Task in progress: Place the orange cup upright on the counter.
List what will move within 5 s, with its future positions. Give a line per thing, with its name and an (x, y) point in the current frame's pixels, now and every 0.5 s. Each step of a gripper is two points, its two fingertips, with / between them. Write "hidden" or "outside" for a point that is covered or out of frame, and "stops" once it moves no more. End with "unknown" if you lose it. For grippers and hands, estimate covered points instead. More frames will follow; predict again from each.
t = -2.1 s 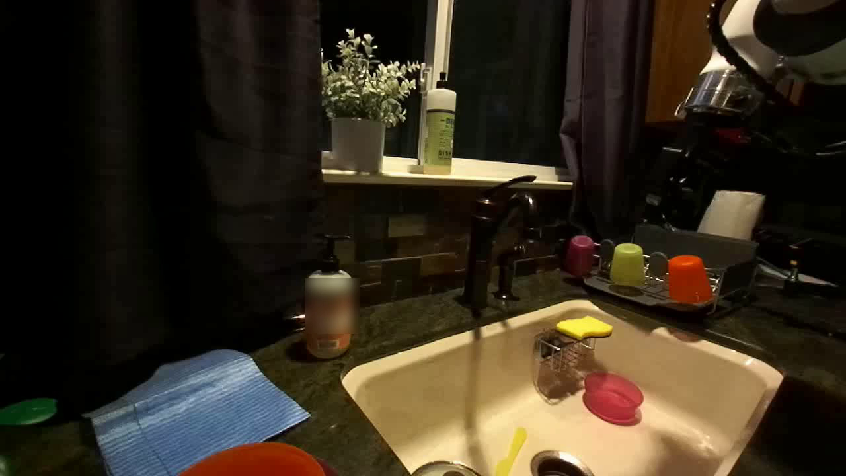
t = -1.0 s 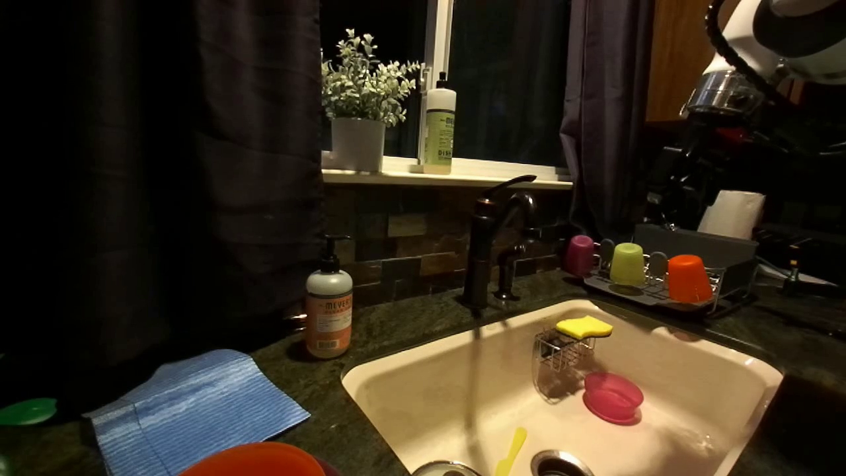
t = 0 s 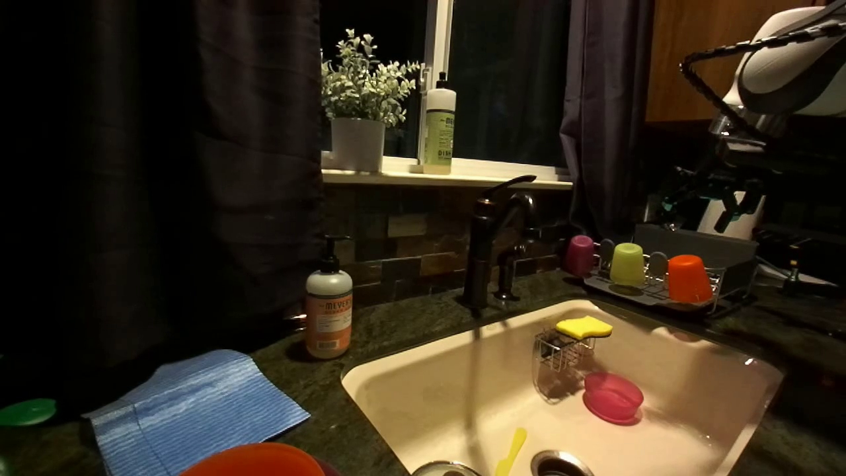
gripper: (717, 230)/(668, 222) (719, 233)/(670, 225) (720, 249)/(670, 244) (717, 255)/(669, 253) (725, 253)/(677, 254) (710, 261)/(665, 258) (713, 263)/(668, 261) (717, 265)/(671, 263) (710, 265)/(671, 262) (717, 267)/(670, 264) (717, 269)/(670, 267)

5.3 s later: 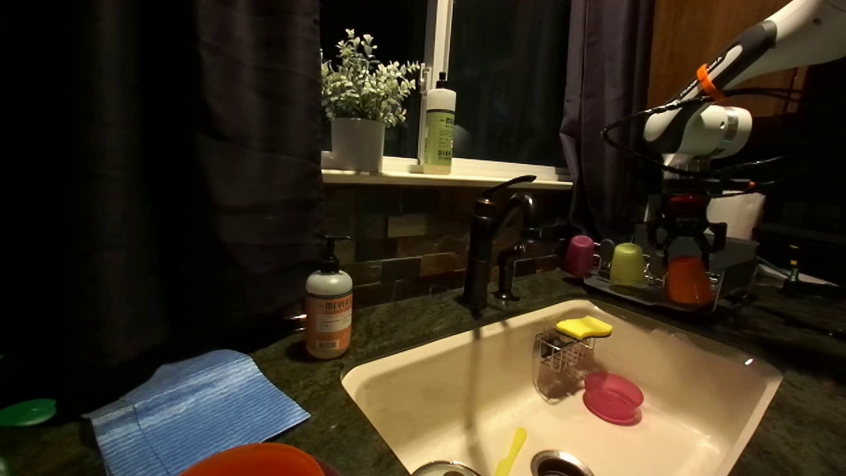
orange cup: (687, 280) (687, 279) (685, 276) (686, 267) (695, 258) (704, 249) (718, 242) (747, 246) (772, 259) (775, 272) (786, 289)
gripper: (706, 271)/(670, 269) (705, 269)/(670, 268) (704, 266)/(670, 264) (700, 254)/(666, 252) (703, 244)/(667, 242) (717, 236)/(679, 233) (743, 232)/(701, 227) (775, 237)/(731, 230) (798, 248)/(752, 244) (797, 258)/(753, 260) (808, 273)/(763, 277)

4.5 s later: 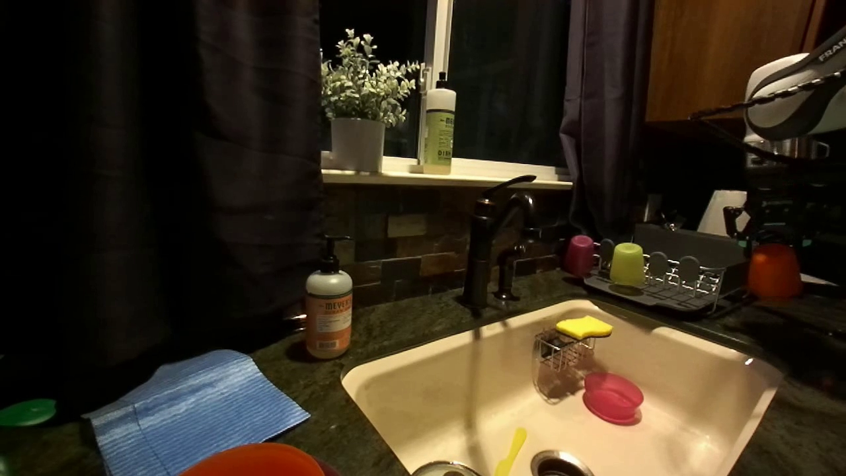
orange cup: (775, 271) (786, 289) (784, 297) (776, 303) (777, 311) (771, 317) (764, 322) (761, 325) (761, 325) (757, 324) (752, 322)
gripper: (796, 258)/(752, 258) (807, 272)/(762, 276) (802, 282)/(758, 285) (791, 287)/(748, 287) (796, 298)/(752, 298) (809, 302)/(748, 302) (807, 305)/(746, 305) (808, 306)/(747, 305) (810, 306)/(748, 305) (795, 311)/(736, 306) (783, 319)/(727, 313)

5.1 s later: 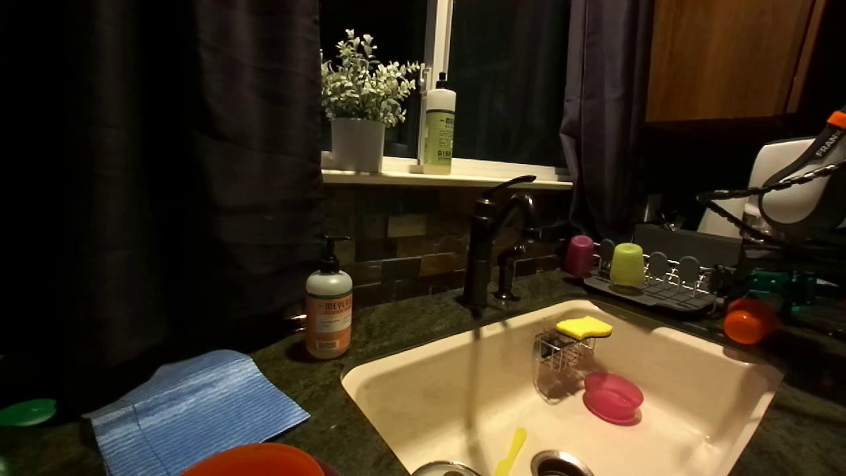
orange cup: (751, 321) (751, 321) (750, 321) (739, 318) (729, 315) (721, 313) (719, 313) (719, 313) (719, 313) (720, 313) (727, 308)
gripper: (781, 319)/(726, 313) (782, 318)/(728, 314) (785, 311)/(734, 310) (779, 302)/(736, 301) (778, 298)/(737, 298) (765, 294)/(738, 295) (769, 297)/(746, 298) (755, 293)/(725, 292) (742, 300)/(710, 293) (733, 307)/(704, 298) (714, 305)/(703, 301)

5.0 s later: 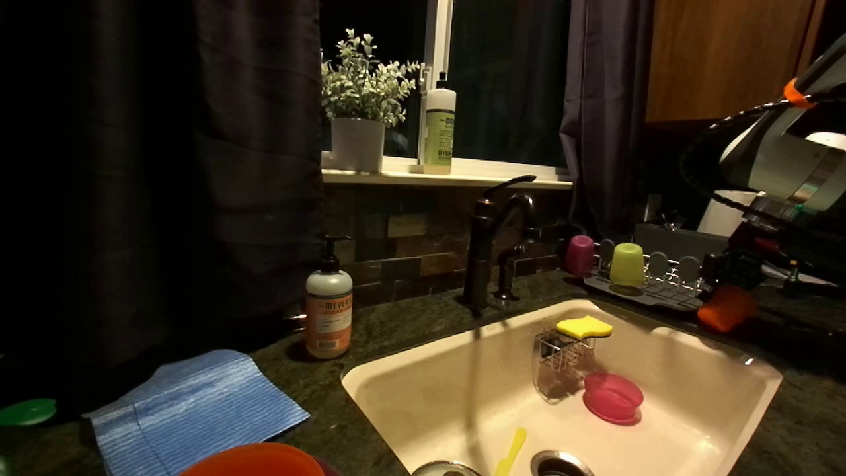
orange cup: (727, 308) (726, 307) (729, 306) (746, 303) (760, 298) (769, 303) (784, 322) stops
gripper: (714, 305)/(703, 301) (710, 305)/(707, 304) (711, 307)/(709, 307) (731, 303)/(729, 303) (742, 297)/(739, 297) (750, 303)/(748, 303) (769, 315)/(761, 315) (793, 309)/(759, 308) (794, 284)/(741, 282) (803, 270)/(745, 269) (843, 240)/(777, 242)

